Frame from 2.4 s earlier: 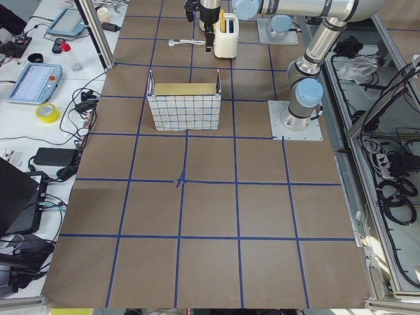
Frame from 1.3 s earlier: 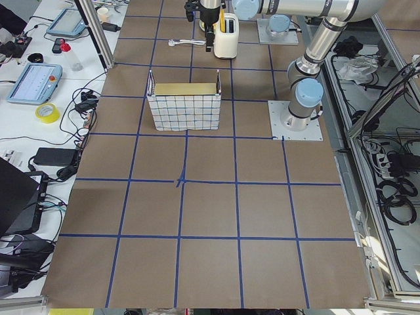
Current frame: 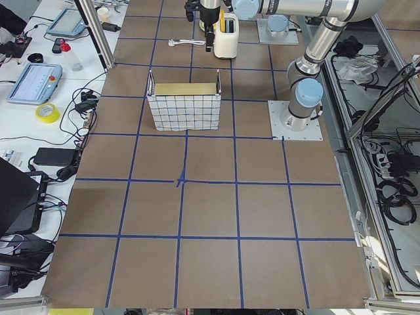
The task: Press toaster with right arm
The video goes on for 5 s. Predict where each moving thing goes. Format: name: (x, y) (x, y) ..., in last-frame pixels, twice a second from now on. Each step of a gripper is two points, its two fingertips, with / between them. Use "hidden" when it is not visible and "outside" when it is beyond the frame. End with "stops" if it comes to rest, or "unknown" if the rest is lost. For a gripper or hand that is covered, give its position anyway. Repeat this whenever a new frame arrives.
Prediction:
right gripper: (230, 11)/(232, 11) (229, 12)/(231, 12) (228, 14)/(230, 14) (227, 16)/(229, 16) (227, 18)/(228, 18) (226, 20)/(228, 20) (227, 18)/(228, 18) (227, 15)/(228, 15) outside outside outside

